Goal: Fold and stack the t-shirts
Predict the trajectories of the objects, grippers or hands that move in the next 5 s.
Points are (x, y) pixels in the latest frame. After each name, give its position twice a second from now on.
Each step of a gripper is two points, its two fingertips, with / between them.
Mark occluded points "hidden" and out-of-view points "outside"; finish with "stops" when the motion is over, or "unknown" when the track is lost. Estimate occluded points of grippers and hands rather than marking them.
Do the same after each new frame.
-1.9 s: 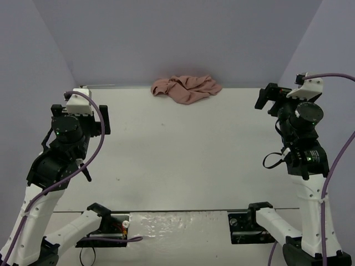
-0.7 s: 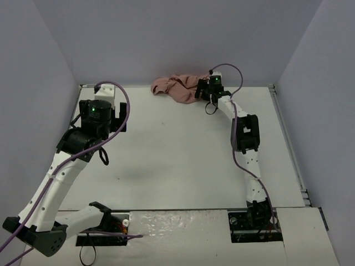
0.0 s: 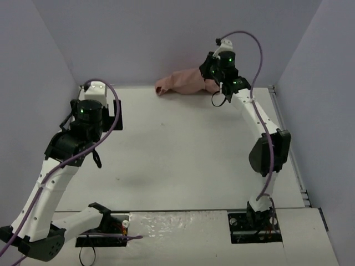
pink printed t-shirt: (190, 82) (193, 107) (192, 135) (192, 135) (192, 135) (191, 134) (184, 133) (177, 131) stops
robot's left gripper: (92, 116)/(117, 116) (102, 120)/(126, 120) (134, 134)/(152, 131) (156, 122)/(166, 120) (162, 121)/(164, 121) (160, 120)/(160, 120) (139, 100)/(139, 100) (126, 101)/(135, 101) (153, 128)/(161, 129) (151, 127)/(158, 127) (130, 125)/(142, 123)
robot's right gripper: (199, 67)/(199, 67) (182, 148)/(195, 148) (227, 118)/(238, 122) (210, 114)/(220, 116) (203, 114)/(211, 114) (209, 118)/(209, 118) (232, 119)/(232, 119) (239, 155)/(244, 157) (221, 141)/(225, 142) (213, 133)/(216, 133) (228, 128)/(240, 132)

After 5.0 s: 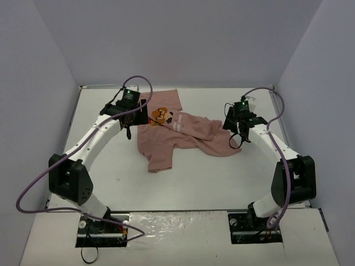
robot's left gripper: (130, 122)/(143, 121) (133, 147)/(143, 145) (141, 146)/(141, 146) (132, 108)/(132, 108) (130, 122)/(130, 122) (124, 131)/(127, 131) (134, 142)/(141, 141) (136, 136)/(136, 136) (133, 118)/(139, 117) (131, 124)/(139, 122) (138, 144)/(144, 143)
robot's right gripper: (227, 127)/(239, 130) (233, 141)/(243, 146) (235, 149)/(237, 150) (240, 133)/(240, 133) (240, 138)/(240, 138) (239, 139)/(239, 139) (238, 144)/(238, 144) stops

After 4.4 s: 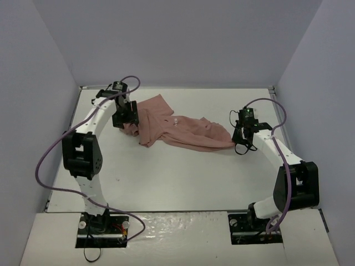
pink printed t-shirt: (174, 127) (174, 127) (174, 127) (173, 127) (173, 125) (170, 112) (175, 98) (171, 108) (169, 104) (169, 89) (174, 106)
robot's left gripper: (126, 127)/(137, 125) (140, 146)/(146, 144) (139, 140)/(144, 139) (142, 138)/(142, 138) (140, 130)/(140, 130) (104, 84)/(104, 84) (89, 47)/(89, 47) (60, 24)/(60, 24) (72, 8)/(72, 8) (86, 3)/(86, 3) (114, 67)/(114, 67)
robot's right gripper: (235, 141)/(235, 141) (236, 142)/(236, 142) (236, 144)/(236, 144) (236, 145)/(236, 145) (237, 142)/(237, 142) (247, 103)/(247, 103) (264, 58)/(264, 58) (297, 42)/(297, 42) (283, 38)/(283, 38) (257, 28)/(257, 28) (260, 76)/(260, 76)

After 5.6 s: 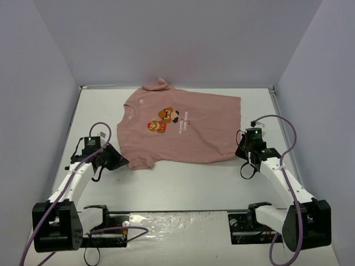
robot's left gripper: (128, 162)/(128, 162) (112, 171)/(118, 166) (122, 137)/(132, 132) (130, 142)/(138, 137) (131, 133)/(140, 127) (124, 144)/(134, 137) (125, 170)/(134, 164) (128, 171)/(134, 167) (130, 172)/(135, 168) (131, 174)/(136, 171) (132, 175)/(137, 172)
robot's right gripper: (237, 151)/(237, 151) (245, 159)/(251, 163) (235, 142)/(243, 146) (230, 140)/(236, 143) (229, 121)/(235, 123) (243, 127)/(251, 130) (244, 143)/(251, 147) (243, 147)/(250, 151) (241, 148)/(247, 152) (242, 146)/(245, 148) (244, 149)/(244, 149)

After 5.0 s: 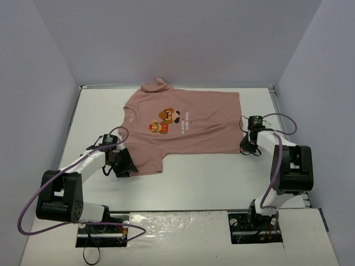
robot's left gripper: (131, 175)/(137, 172) (132, 171)/(132, 171) (133, 163)/(133, 163) (132, 172)/(132, 172) (126, 147)/(126, 147) (130, 134)/(130, 134) (132, 132)/(132, 132) (131, 124)/(131, 124) (132, 122)/(132, 122) (132, 121)/(132, 121) (134, 114)/(134, 114)
robot's right gripper: (243, 149)/(245, 150) (244, 149)/(244, 149) (246, 155)/(246, 155) (250, 160)/(250, 160) (252, 144)/(252, 144) (250, 137)/(250, 137) (247, 132)/(247, 132) (247, 129)/(247, 129) (242, 129)/(242, 129) (241, 124)/(241, 124) (243, 123)/(249, 125)

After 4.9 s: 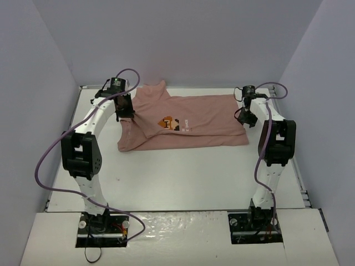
pink printed t-shirt: (180, 119) (180, 119) (180, 119) (180, 119) (177, 129) (172, 140) stops
robot's left gripper: (133, 116)/(133, 116) (137, 106)/(143, 105) (123, 126)/(131, 124) (120, 143)/(128, 140) (118, 152)/(118, 152) (108, 165)/(112, 163) (108, 157)/(115, 154) (108, 175)/(114, 170) (108, 177)/(114, 173) stops
robot's right gripper: (243, 124)/(248, 126) (247, 119)/(255, 122) (244, 137)/(250, 140) (240, 138)/(246, 141) (245, 144)/(249, 146) (245, 148)/(250, 150) (184, 141)/(189, 139) (142, 148)/(146, 144) (134, 157)/(137, 152) (135, 157)/(137, 154) (136, 156)/(136, 156)

